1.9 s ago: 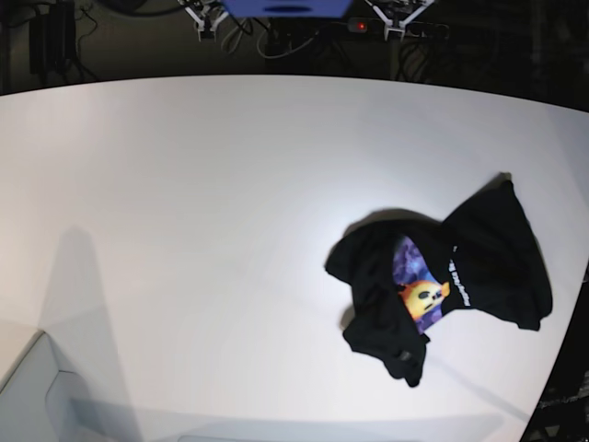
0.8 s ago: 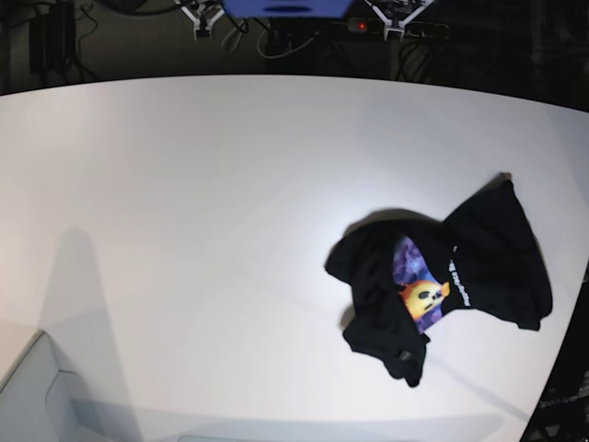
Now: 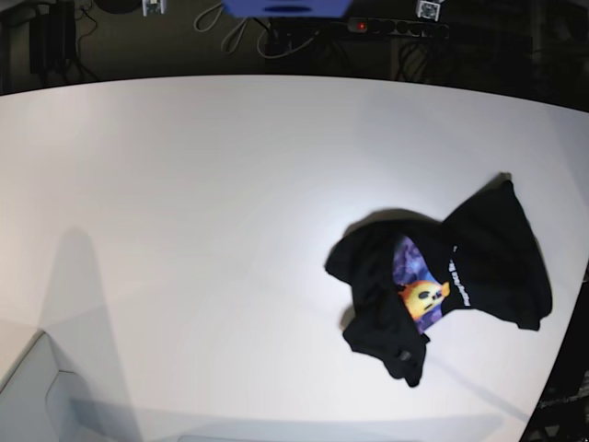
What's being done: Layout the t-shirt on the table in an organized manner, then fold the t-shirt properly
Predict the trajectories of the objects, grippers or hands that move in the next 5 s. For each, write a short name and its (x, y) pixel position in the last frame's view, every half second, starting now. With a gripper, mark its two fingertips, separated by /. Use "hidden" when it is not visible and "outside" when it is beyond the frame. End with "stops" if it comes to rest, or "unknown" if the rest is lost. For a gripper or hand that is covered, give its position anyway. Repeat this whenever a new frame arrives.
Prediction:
black printed t-shirt: (440, 277) (440, 277) (440, 277) (440, 277) (440, 277) (440, 277) (440, 277) (441, 276) (389, 273) (299, 248) (280, 241)
robot's left gripper: (414, 4)/(414, 4) (435, 44)/(434, 44) (520, 95)/(520, 95) (522, 94)/(522, 94) (534, 96)/(534, 96) (534, 97)/(534, 97) (535, 104)/(535, 104) (536, 104)/(536, 104) (529, 113)/(529, 113) (487, 152)/(487, 152) (424, 188)/(396, 193)
robot's right gripper: outside (133, 71)/(132, 71) (180, 172)/(178, 172) (312, 245)/(295, 248) (323, 266)/(308, 267) (327, 271)/(302, 272) (347, 259)/(321, 264) (351, 255)/(336, 260) (279, 284)/(277, 284) (184, 241)/(183, 240) (179, 226)/(177, 226)

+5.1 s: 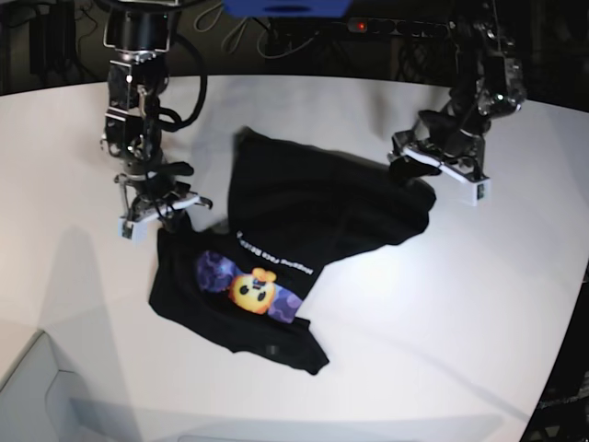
black printed t-shirt: (280, 241) (280, 241) (291, 230) (311, 241) (322, 228) (326, 224) (329, 223) (326, 225) (309, 252) (270, 314) (232, 376)
robot's left gripper: (421, 178)/(395, 185) (404, 183)/(379, 190) (430, 189)/(429, 189) (499, 263)/(497, 264) (519, 230)/(508, 239) (517, 179)/(500, 196) (450, 125)/(433, 143) (471, 139)/(471, 140) (510, 202)/(509, 203) (494, 360)/(493, 361) outside
robot's right gripper: (177, 226)/(176, 225) (171, 224)/(169, 223) (128, 221)/(126, 221) (129, 194)/(128, 194) (179, 181)/(177, 181) (186, 185)/(165, 180) (200, 187)/(175, 183) (171, 198)/(169, 198) (176, 219)/(174, 219) (150, 363)/(148, 363) outside

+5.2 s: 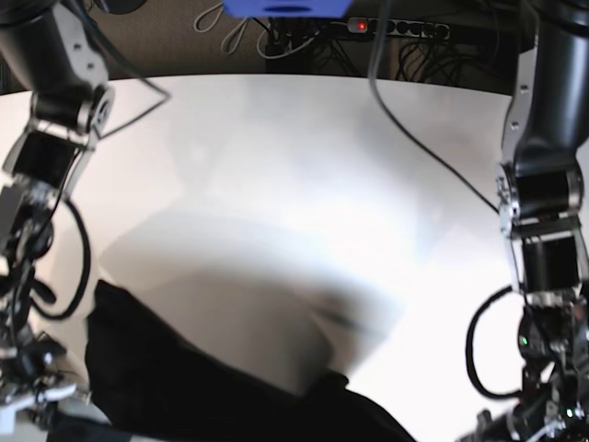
black printed t-shirt: (216, 401) (247, 351) (243, 343) (212, 378) (238, 335) (264, 293) (279, 255) (280, 265) (287, 311) (287, 321) (284, 314)
robot's left gripper: outside (464, 361)/(463, 362) (483, 403)/(482, 404) outside outside (459, 333)/(458, 333) (467, 192)/(466, 193) (485, 229)/(484, 229) (553, 344)/(552, 344) outside (587, 404)/(587, 404)
robot's right gripper: (45, 438)/(43, 437) (75, 317)/(72, 316) (47, 374)/(45, 373) outside outside (74, 275)/(72, 274) (122, 158)/(119, 158) (80, 174)/(78, 173) (37, 313)/(35, 313) outside outside

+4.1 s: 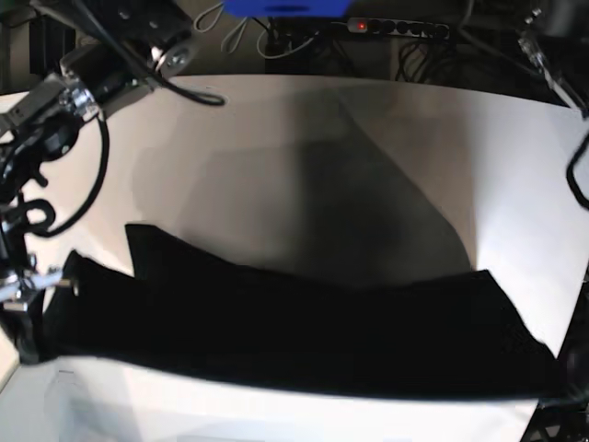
black printed t-shirt: (290, 327) (287, 320) (284, 313) (281, 306) (278, 285) (278, 285) (278, 286) (279, 284) (284, 283) (292, 291) (291, 288)
robot's left gripper: (576, 383)/(575, 383) outside (569, 390)/(568, 391) (475, 405)/(474, 406) (491, 384)/(468, 413) (494, 222)/(462, 240) (477, 226)/(441, 238) (440, 243)/(436, 244) (466, 231)/(463, 232) (478, 247)/(475, 249) (462, 243)/(447, 257)
robot's right gripper: (28, 348)/(26, 347) outside (15, 430)/(12, 430) (115, 430)/(113, 429) (158, 379)/(128, 382) (111, 227)/(79, 227) (113, 196)/(82, 195) (143, 185)/(114, 183) (129, 172)/(127, 172) (109, 262)/(106, 262) (112, 263)/(110, 264)

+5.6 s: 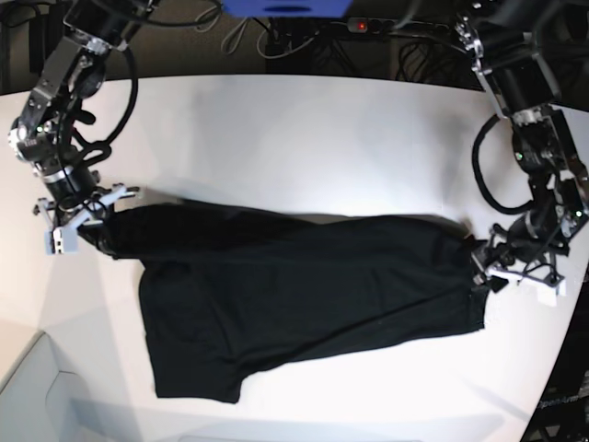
black printed t-shirt: (292, 288) (292, 288) (293, 288) (293, 288) (298, 264) (276, 324) (229, 389) (272, 306) (289, 265) (289, 251) (299, 238)
robot's left gripper: (495, 270)/(470, 288) (502, 232)/(472, 243) (487, 249)/(457, 260) (474, 259)/(473, 259) (535, 190)/(535, 190) (485, 417)/(484, 417) outside (492, 281)/(491, 281) (492, 218)/(492, 218) (490, 181)/(490, 181) (513, 157)/(513, 158)
robot's right gripper: (115, 253)/(112, 253) (121, 238)/(119, 238) (121, 233)/(118, 233) (119, 233)/(117, 233) (98, 159)/(96, 160) (38, 388)/(35, 388) outside (80, 236)/(77, 236) (121, 153)/(119, 153) (133, 116)/(129, 117) (103, 99)/(85, 101)

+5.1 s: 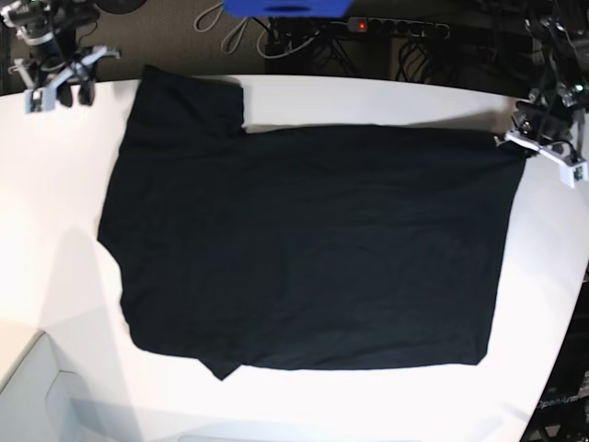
black printed t-shirt: (301, 235) (301, 233) (301, 233) (301, 233) (318, 227) (360, 207) stops
robot's left gripper: (526, 155)/(521, 157) (561, 151)/(539, 164) (557, 158)/(538, 174) (508, 228)/(487, 243) (461, 219)/(443, 234) (524, 179)/(504, 191) (518, 190)/(497, 202) (517, 190)/(496, 202) (511, 189)/(491, 201) stops
robot's right gripper: (90, 106)/(73, 107) (111, 287)/(88, 292) (147, 339)/(115, 336) (152, 286)/(119, 281) (183, 193)/(146, 206) (172, 170)/(131, 189) (211, 305)/(176, 311) (237, 298)/(205, 300) (231, 306)/(199, 307) (237, 303)/(204, 302) (217, 304)/(214, 304)

